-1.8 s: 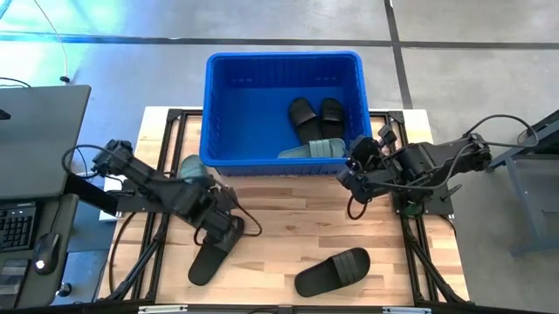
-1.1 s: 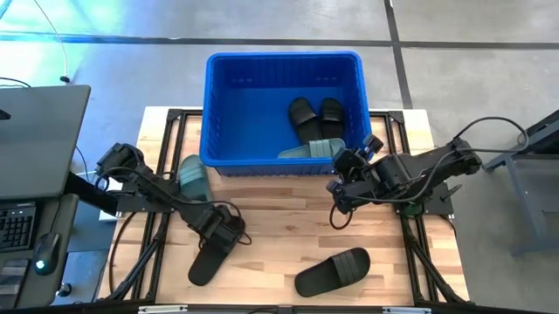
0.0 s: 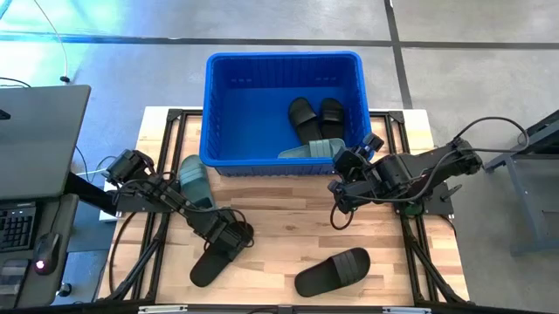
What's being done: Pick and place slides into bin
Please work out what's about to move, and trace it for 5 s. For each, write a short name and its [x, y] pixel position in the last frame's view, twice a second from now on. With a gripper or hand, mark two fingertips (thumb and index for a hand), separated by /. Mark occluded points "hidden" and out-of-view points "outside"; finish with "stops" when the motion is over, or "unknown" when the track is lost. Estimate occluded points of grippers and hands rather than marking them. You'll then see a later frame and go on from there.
blue plastic bin: [285, 113] [285, 113] [285, 113] [285, 113] [285, 113] [285, 113] [285, 113] [285, 114] [288, 118] [293, 123] [293, 123]
teal slide sandal: [197, 185] [197, 185] [197, 185] [196, 184] [196, 183] [196, 183] [197, 184] [201, 189] [207, 202] [219, 206] [243, 186]
teal slide sandal: [313, 151] [313, 151] [313, 151] [313, 151] [313, 151] [313, 151] [313, 151] [313, 151] [319, 153] [326, 155] [326, 155]
robot's left gripper: [212, 223]/[213, 226] [221, 224]/[221, 224] [217, 214]/[220, 222] [209, 210]/[215, 223] [206, 203]/[210, 216] [194, 202]/[198, 217] [193, 207]/[198, 218] [210, 216]/[210, 216] [226, 217]/[226, 217] [223, 229]/[223, 229] [204, 255]/[204, 256]

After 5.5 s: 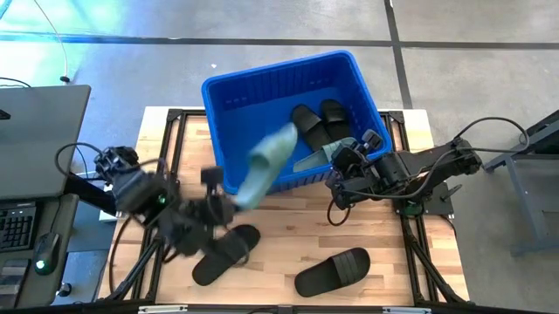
black slide sandal: [226, 255] [226, 255] [226, 255] [226, 255] [226, 255] [226, 255] [226, 255] [227, 254] [230, 251] [233, 246] [241, 252]
robot's left gripper: [244, 206]/[244, 206] [250, 156]/[250, 156] [245, 174]/[245, 175] [248, 173]/[241, 181] [251, 163]/[241, 176] [248, 198]/[240, 211] [229, 250]/[222, 262] [224, 243]/[217, 255] [229, 235]/[224, 247] [235, 232]/[232, 243] [244, 242]/[244, 243]
robot's right gripper: [335, 151]/[340, 145] [333, 151]/[338, 145] [334, 148]/[339, 141] [335, 139]/[340, 133] [336, 132]/[342, 127] [328, 138]/[334, 133] [315, 151]/[319, 144] [311, 163]/[315, 157] stops

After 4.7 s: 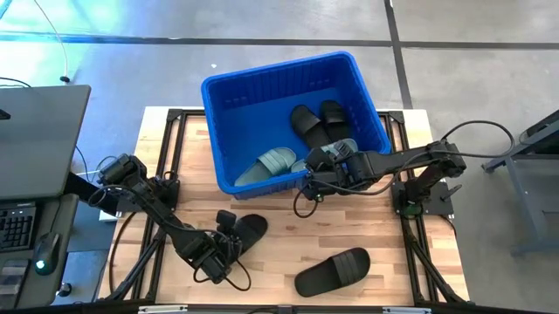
black slide sandal: [235, 244] [245, 256] [252, 179] [260, 126] [262, 114] [251, 115] [246, 123] stops
human hand: outside outside outside outside outside [206, 296]/[194, 279] [202, 300]/[188, 284] [204, 306]/[191, 293] [215, 309]/[203, 296] outside outside
robot's left gripper: [237, 233]/[236, 238] [250, 238]/[250, 238] [251, 154]/[251, 154] [272, 115]/[272, 115] [258, 92]/[258, 92] [255, 101]/[255, 101] [244, 108]/[243, 112] [246, 104]/[245, 114] [273, 78]/[273, 90] [288, 96]/[287, 109] [290, 106]/[289, 119]
robot's right gripper: [309, 166]/[314, 160] [309, 166]/[315, 161] [314, 179]/[319, 174] [320, 194]/[325, 189] [323, 204]/[329, 198] [321, 196]/[327, 191] [321, 195]/[327, 189] [320, 216]/[325, 211] [326, 254]/[331, 249] [336, 264]/[342, 260] [338, 264]/[344, 259]

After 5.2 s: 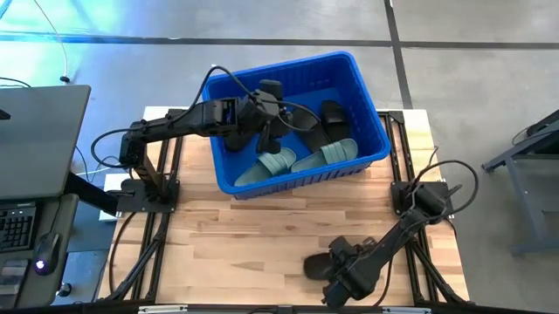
black slide sandal: [341, 266] [344, 264] [349, 263] [355, 263] stops
robot's left gripper: [290, 106]/[289, 119] [290, 106]/[289, 119] [290, 106]/[289, 118] [290, 106]/[289, 119] [290, 106]/[289, 119] [290, 110]/[289, 123] [289, 111]/[288, 124] [289, 111]/[288, 124] [289, 111]/[288, 124] [289, 116]/[286, 129] [285, 121]/[283, 134]
robot's right gripper: [347, 257]/[353, 253] [350, 254]/[356, 249] [349, 260]/[355, 256] [351, 258]/[357, 254] [342, 255]/[348, 251] [352, 261]/[358, 258] [355, 264]/[362, 261] [350, 265]/[356, 261] [350, 258]/[356, 254] [376, 278]/[383, 275] [376, 288]/[382, 284]

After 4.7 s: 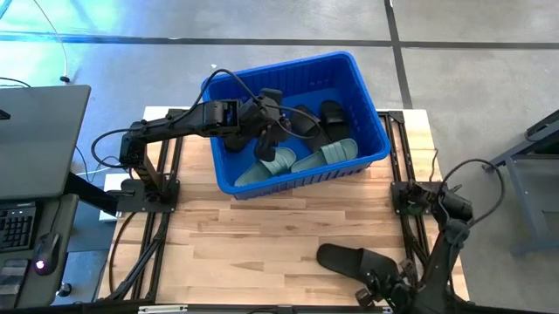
black slide sandal: [357, 264] [357, 264] [357, 264] [345, 251] [336, 238] [329, 227] [323, 220] [320, 218] [322, 222] [314, 231] [297, 217]
robot's left gripper: [287, 117]/[285, 130] [285, 121]/[283, 134] [286, 122]/[284, 135] [286, 124]/[284, 136] [286, 123]/[285, 136] [284, 126]/[281, 138] [284, 126]/[282, 139] [283, 128]/[281, 141] [279, 132]/[277, 144] [281, 136]/[278, 149] [279, 109]/[278, 125]
robot's right gripper: [370, 277]/[376, 273] [388, 295]/[394, 291] [381, 290]/[387, 286] [363, 282]/[368, 278] [332, 254]/[337, 250] [333, 246]/[337, 241] [322, 244]/[326, 239] [319, 239]/[320, 238] [323, 247]/[324, 246] [313, 257]/[313, 257] [303, 260]/[303, 260]

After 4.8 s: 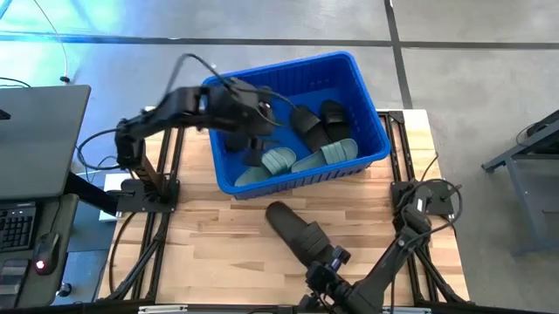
black slide sandal: [301, 236] [292, 187] [300, 122] [286, 122] stops
robot's left gripper: [284, 129]/[282, 143] [257, 91]/[258, 109] [258, 92]/[260, 109] [265, 92]/[266, 109] [265, 92]/[266, 110] [265, 93]/[266, 110] [251, 117]/[250, 132] [209, 111]/[211, 126] [203, 122]/[204, 136] [204, 139]/[205, 152] [206, 141]/[208, 153]
robot's right gripper: [307, 262]/[307, 262] [300, 240]/[300, 240] [296, 147]/[296, 147] [276, 128]/[276, 128] [283, 134]/[284, 133] [273, 144]/[278, 137] [286, 136]/[292, 124] [335, 131]/[342, 118] [361, 140]/[367, 130] [364, 151]/[364, 141] [371, 151]/[370, 141]

